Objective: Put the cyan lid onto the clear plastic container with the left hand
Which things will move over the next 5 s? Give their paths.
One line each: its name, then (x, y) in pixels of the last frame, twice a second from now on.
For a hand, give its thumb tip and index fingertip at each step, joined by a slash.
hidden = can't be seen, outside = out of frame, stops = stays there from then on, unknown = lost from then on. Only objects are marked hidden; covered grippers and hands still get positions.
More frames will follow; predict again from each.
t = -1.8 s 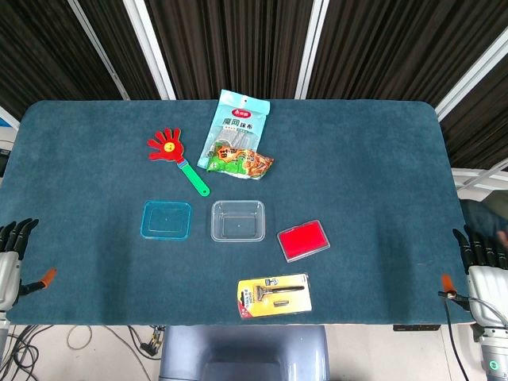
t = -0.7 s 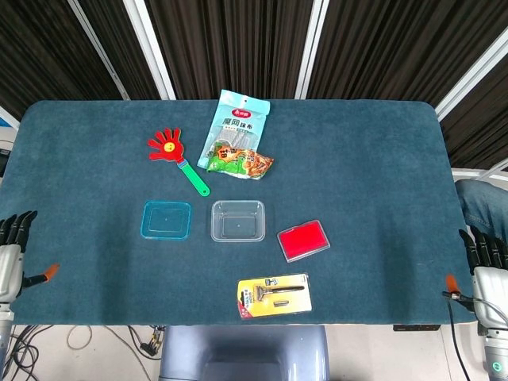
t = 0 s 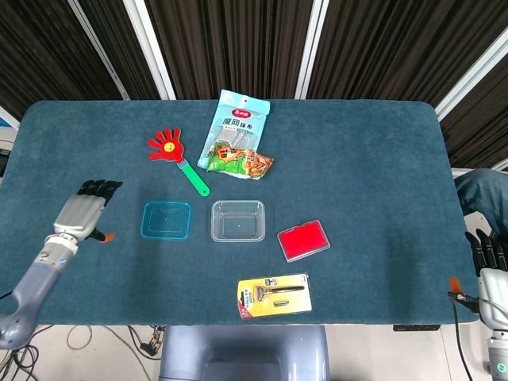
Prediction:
cyan lid: (166, 220) (166, 220) (166, 220) (166, 220) (166, 220) (166, 220) (164, 218) (166, 215) (183, 208) (214, 210) (231, 214)
left robot hand: (113, 236)/(122, 183) (139, 238)/(152, 190) (155, 240)/(170, 193) (160, 242)/(176, 196) (162, 242)/(178, 197) (162, 241)/(177, 196) (161, 240)/(175, 194) (162, 237)/(175, 190) (179, 232)/(192, 182) (212, 235)/(223, 184) (228, 240)/(240, 188)

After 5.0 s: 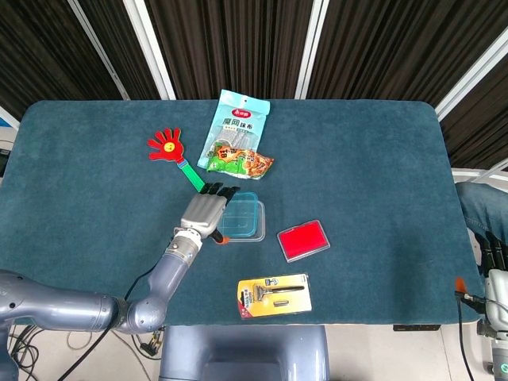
left robot hand: (228, 240)/(240, 188) (233, 240)/(244, 190) (234, 242)/(245, 192) stops

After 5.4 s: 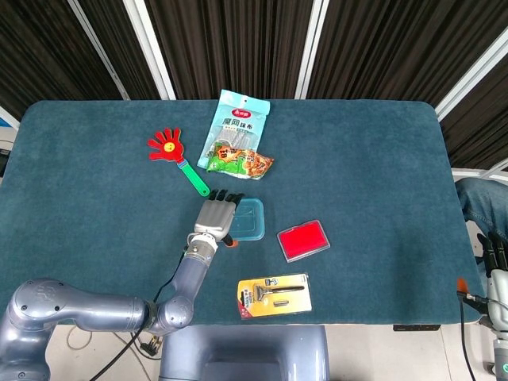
left robot hand: (237, 243)/(244, 194) (237, 243)/(244, 194) (237, 242)/(244, 194) (237, 243)/(244, 195) (234, 245)/(244, 196) (234, 246)/(246, 196) (245, 238)/(260, 193) (249, 208)/(255, 186) (249, 203)/(253, 191) (252, 205)/(256, 198) (257, 208)/(260, 202)

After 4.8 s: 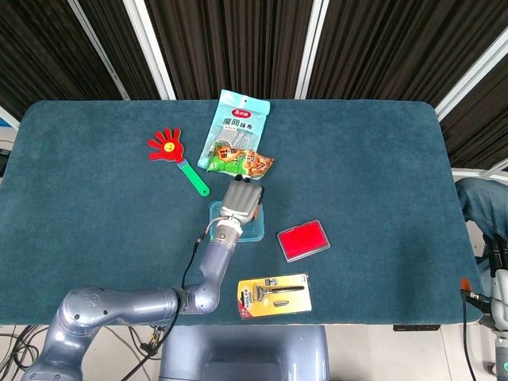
left robot hand: (257, 207)/(260, 202) (256, 209)/(260, 203) (255, 208)/(258, 202) (255, 209)/(259, 203) (256, 209)/(259, 203) (258, 209)/(262, 202) (259, 214)/(265, 208) (256, 224)/(262, 219) (255, 230)/(261, 226) (257, 236)/(262, 233) (258, 238)/(263, 234)
right robot hand: (464, 279)/(483, 235) (464, 279)/(483, 235) (464, 279)/(483, 236) (465, 279)/(484, 236) (465, 279)/(485, 236) (465, 278)/(485, 235) (464, 278)/(484, 235) (461, 279)/(478, 234) stops

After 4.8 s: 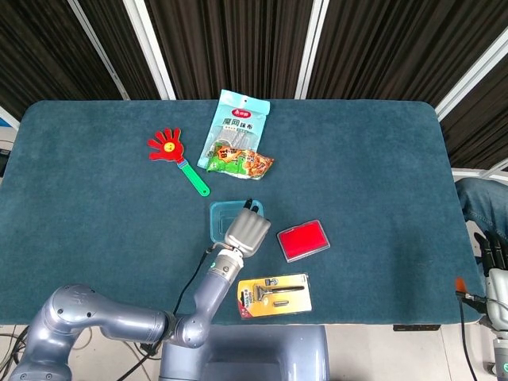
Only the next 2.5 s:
left robot hand: (258, 237)/(263, 234) (259, 238)/(264, 235) (260, 239)/(265, 236) (259, 238)/(264, 234) (253, 223)/(263, 202) (172, 216)/(176, 182)
right robot hand: (459, 279)/(475, 233) (460, 279)/(476, 233) (460, 279)/(476, 233) (460, 279)/(476, 233) (458, 279)/(474, 233) (448, 278)/(459, 231)

